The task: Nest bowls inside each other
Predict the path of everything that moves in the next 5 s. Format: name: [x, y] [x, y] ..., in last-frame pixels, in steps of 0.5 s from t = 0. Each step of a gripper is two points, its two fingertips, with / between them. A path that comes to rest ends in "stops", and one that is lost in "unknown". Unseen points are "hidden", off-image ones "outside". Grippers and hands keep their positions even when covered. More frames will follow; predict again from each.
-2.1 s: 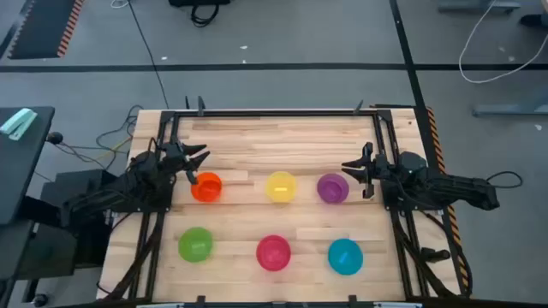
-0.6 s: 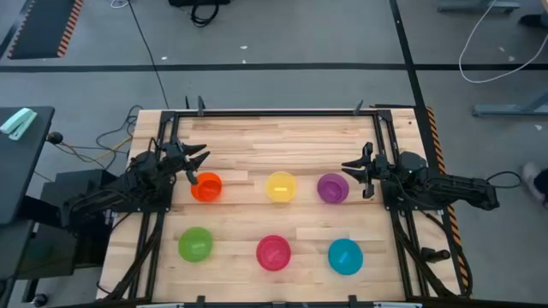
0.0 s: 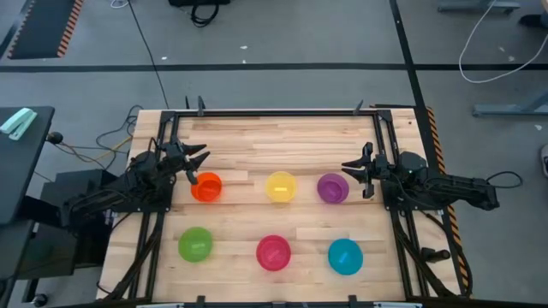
robot's left gripper: [207, 145]/[210, 152] [207, 146]/[210, 152] [207, 146]/[210, 152] [207, 146]/[210, 152] [207, 146]/[210, 152] [204, 142]/[207, 148] [200, 137]/[203, 143] [203, 145]/[204, 151] [214, 153]/[215, 157] [216, 160]/[218, 164] [216, 159]/[218, 163]
robot's right gripper: [341, 169]/[341, 164] [341, 169]/[341, 164] [341, 169]/[341, 164] [341, 169]/[341, 164] [341, 169]/[341, 164] [341, 169]/[341, 164] [345, 164]/[345, 159] [339, 156]/[339, 152] [328, 158]/[330, 154] [342, 165]/[345, 162] [347, 174]/[350, 171]

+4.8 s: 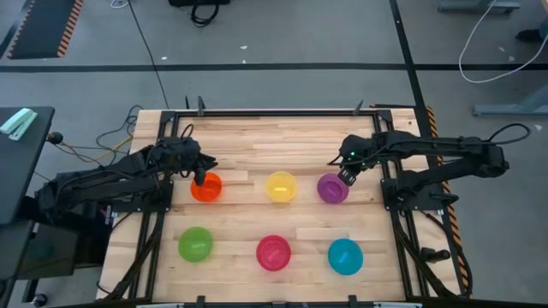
purple bowl: [333, 188] [333, 188] [333, 188] [332, 189] [332, 189] [326, 186] [316, 181] [295, 178] [284, 180] [283, 183] [283, 187]
robot's right gripper: [345, 169]/[347, 166] [345, 180]/[348, 177] [342, 184]/[344, 181] [338, 182]/[338, 182] [338, 182]/[339, 182] [339, 182]/[339, 182] [324, 172]/[324, 172] [299, 160]/[299, 160] [287, 169]/[287, 169] [287, 172]/[287, 171] [286, 177]/[287, 174]

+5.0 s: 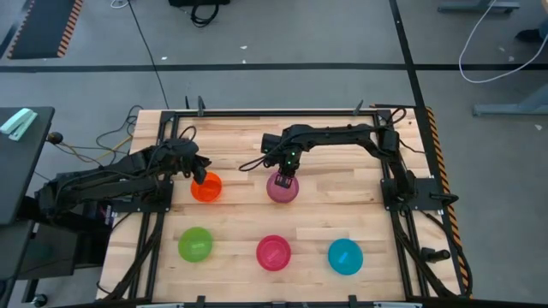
orange bowl: [206, 187] [206, 187] [206, 187] [206, 187] [208, 188] [209, 189] [217, 182] [232, 172] [253, 174] [273, 179] [279, 184]
robot's left gripper: [209, 159]/[212, 162] [208, 161]/[210, 164] [209, 163]/[211, 166] [209, 170]/[211, 172] [206, 174]/[208, 176] [200, 180]/[202, 181] [210, 174]/[210, 174] [224, 160]/[224, 160] [248, 164]/[248, 164] [270, 167]/[270, 167] [275, 174]/[275, 174]
robot's right gripper: [286, 177]/[287, 174] [285, 177]/[286, 173] [286, 173]/[287, 169] [287, 167]/[288, 164] [287, 168]/[288, 165] [287, 168]/[288, 164] [287, 166]/[288, 162] [294, 170]/[295, 166] [308, 173]/[309, 169] [328, 186]/[330, 183] [329, 197]/[330, 194]

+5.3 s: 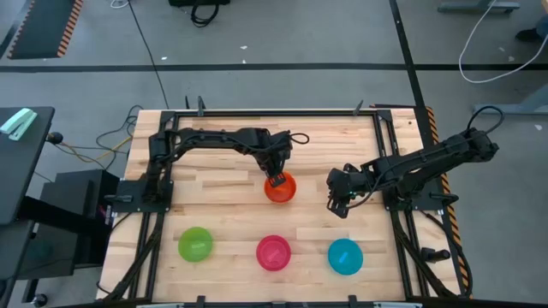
blue bowl: [345, 257] [345, 257] [345, 257] [345, 257] [345, 257] [343, 259] [339, 263] [343, 264] [343, 260] [342, 256] [335, 247]
robot's left gripper: [277, 173]/[278, 175] [272, 172]/[274, 177] [256, 200]/[257, 206] [257, 217]/[258, 224] [265, 224]/[268, 230] stops
robot's right gripper: [329, 198]/[330, 194] [330, 200]/[331, 197] [340, 224]/[341, 220] [348, 238]/[350, 235] [361, 242]/[362, 238] [357, 251]/[358, 247] [355, 255]/[356, 250] [354, 256]/[355, 252] [351, 252]/[352, 248] [348, 247]/[348, 247] [336, 234]/[336, 234]

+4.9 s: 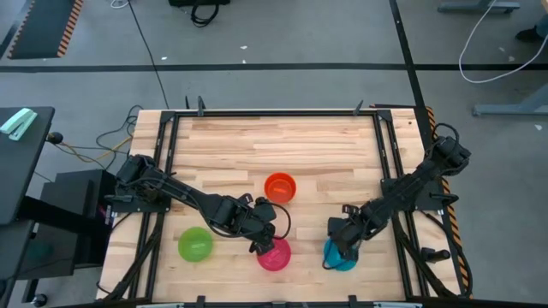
blue bowl: [341, 253] [313, 220] [296, 192] [285, 183] stops
robot's left gripper: [266, 222]/[268, 227] [258, 225]/[260, 230] [234, 214]/[237, 219] [225, 220]/[226, 223] [219, 227]/[219, 227] [217, 228]/[218, 230] [218, 233]/[220, 235] [218, 234]/[220, 236] [215, 235]/[218, 238] [203, 230]/[206, 232] [196, 231]/[198, 233]
robot's right gripper: [340, 238]/[340, 237] [313, 209]/[313, 209] [295, 174]/[295, 174] [284, 169]/[284, 169] [280, 173]/[280, 173] [283, 171]/[283, 171] [284, 173]/[284, 171] [286, 174]/[287, 171] [286, 172]/[287, 169] [290, 174]/[290, 171] [319, 180]/[319, 176]

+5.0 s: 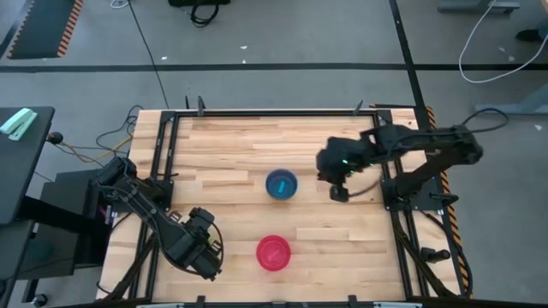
green bowl: [195, 245] [195, 245] [195, 244] [193, 241] [193, 241] [192, 240] [195, 238] [201, 237] [206, 240] stops
robot's left gripper: [196, 231]/[198, 233] [182, 231]/[184, 232] [189, 237]/[191, 238] [187, 233]/[191, 234] [185, 227]/[190, 228] [183, 230]/[186, 232] [180, 234]/[184, 236] [187, 234]/[190, 236] [191, 231]/[195, 233] stops
robot's right gripper: [319, 180]/[319, 176] [333, 197]/[333, 194] [332, 203]/[331, 200] stops

